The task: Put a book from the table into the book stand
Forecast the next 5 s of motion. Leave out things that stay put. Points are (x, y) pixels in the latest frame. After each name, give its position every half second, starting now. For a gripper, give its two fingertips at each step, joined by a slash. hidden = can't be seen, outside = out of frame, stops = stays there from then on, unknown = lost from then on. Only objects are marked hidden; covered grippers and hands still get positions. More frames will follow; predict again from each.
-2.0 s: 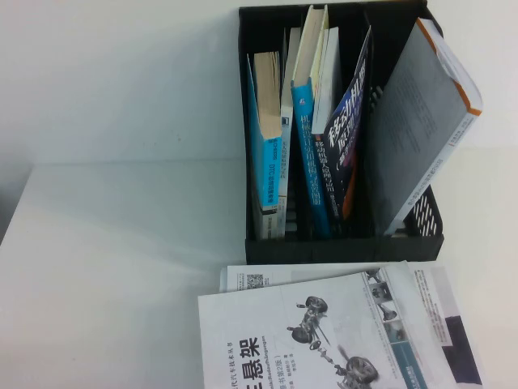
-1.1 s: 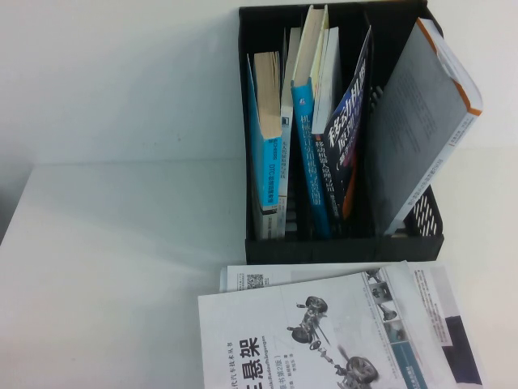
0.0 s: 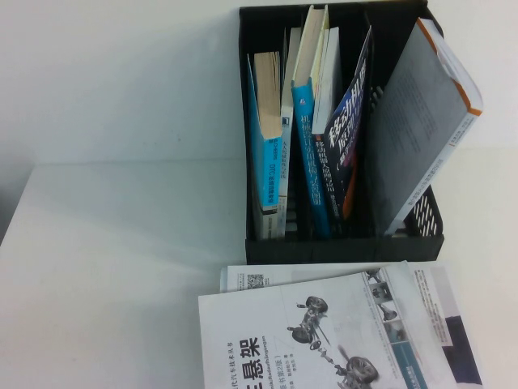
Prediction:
white and teal car suspension book: (321, 358) (321, 358) (321, 358) (321, 358) (321, 358) (321, 358) (321, 358) (306, 359) (292, 360) (286, 360) (284, 361)
robot's left gripper: outside outside outside outside (42, 275)/(42, 275) (101, 292)/(101, 292) (132, 309)/(132, 309) (139, 323)/(139, 323) (126, 338)/(128, 337) (130, 357)/(160, 336) (169, 355)/(189, 327)
robot's right gripper: outside outside outside outside outside (500, 315)/(500, 315) (468, 334)/(468, 334) (431, 342)/(431, 342) (405, 349)/(405, 349) (404, 350)/(404, 350) (403, 358)/(403, 358)

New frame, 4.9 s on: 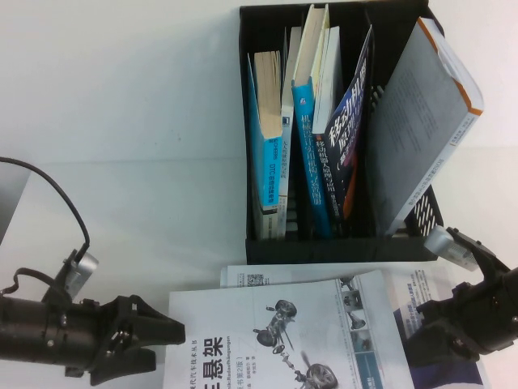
white and teal car suspension book: (284, 361) (282, 361) (278, 359) (261, 345) (220, 288) (163, 166) (259, 127) (322, 53) (355, 58) (372, 82) (377, 100)
robot's left gripper: (159, 358)/(183, 332) (200, 365)/(214, 335) (206, 347)/(209, 340) (193, 329)/(196, 324) (152, 257)/(158, 253) (89, 128)/(97, 123) (206, 68)/(217, 66) outside outside (362, 24)/(374, 22) (394, 75)/(405, 74)
robot's right gripper: (403, 357)/(403, 357) (401, 358)/(401, 358) (401, 356)/(401, 356) (431, 271)/(431, 271) (461, 254)/(461, 254) (463, 268)/(463, 268) (498, 275)/(498, 275) outside outside stops

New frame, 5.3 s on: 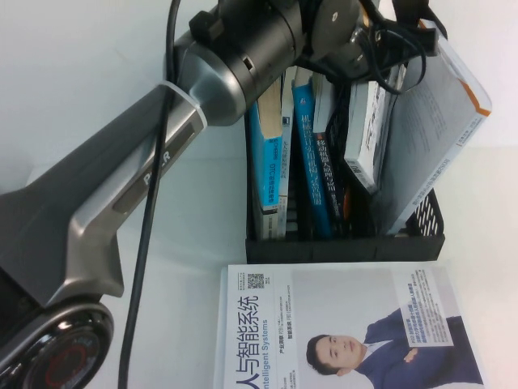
white and teal car suspension book: (372, 102) (398, 120) (436, 149) (441, 155) (426, 118) (414, 116) stops
robot's left gripper: (371, 66)/(382, 64) (373, 15)/(412, 11) outside outside outside outside outside (306, 147)/(306, 147) (283, 209)/(283, 209) (216, 234)/(216, 234) (41, 210)/(41, 211)
robot's right gripper: outside outside (465, 311)/(465, 311) (452, 289)/(452, 289) (446, 129)/(446, 129) (481, 70)/(481, 70) outside outside outside outside outside

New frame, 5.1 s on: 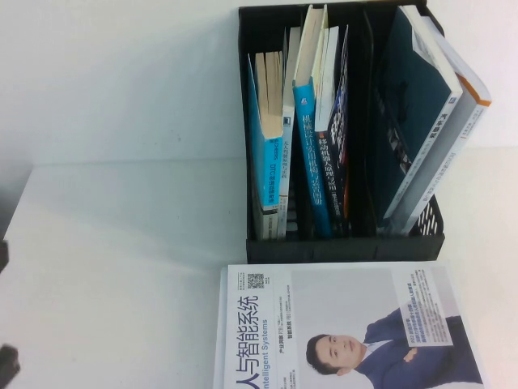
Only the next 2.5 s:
robot's left gripper: (17, 249)/(18, 249) (2, 382)/(2, 382) outside stops

